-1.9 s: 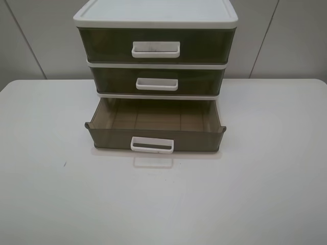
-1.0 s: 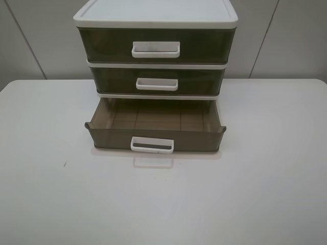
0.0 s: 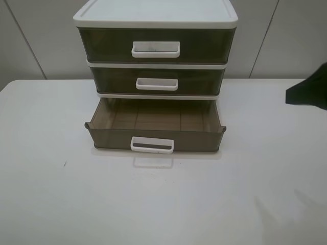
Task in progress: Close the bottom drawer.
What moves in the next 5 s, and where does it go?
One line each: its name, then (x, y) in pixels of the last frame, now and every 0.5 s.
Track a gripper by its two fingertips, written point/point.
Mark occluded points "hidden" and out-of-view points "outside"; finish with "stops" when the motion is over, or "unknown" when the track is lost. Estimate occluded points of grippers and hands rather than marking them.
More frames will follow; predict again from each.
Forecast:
translucent olive drawer with white handle: (156, 124) (156, 124) (156, 124) (156, 124) (156, 124) (156, 123) (157, 122) (158, 119) (158, 116) (158, 113) (158, 111)
black robot gripper: (286, 100)/(287, 92) (181, 80)/(182, 75) (141, 115)/(143, 109) (153, 132)/(158, 129) (157, 136)/(161, 133) (158, 138)/(163, 136) (159, 137)/(163, 135) (162, 133)/(167, 131) (161, 129)/(166, 128) (156, 125)/(160, 124) (155, 123)/(160, 121)

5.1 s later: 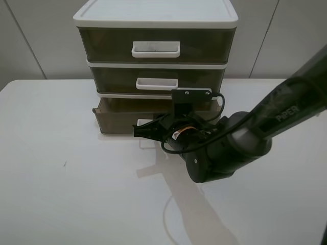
translucent olive drawer with white handle: (158, 111) (158, 109) (158, 108) (158, 106) (158, 103) stops
black robot gripper: (156, 122)/(160, 121) (156, 120)/(160, 118) (154, 119)/(158, 117) (152, 117)/(157, 115) (153, 113)/(157, 112) (155, 115)/(159, 114) (158, 122)/(163, 120) outside outside outside outside

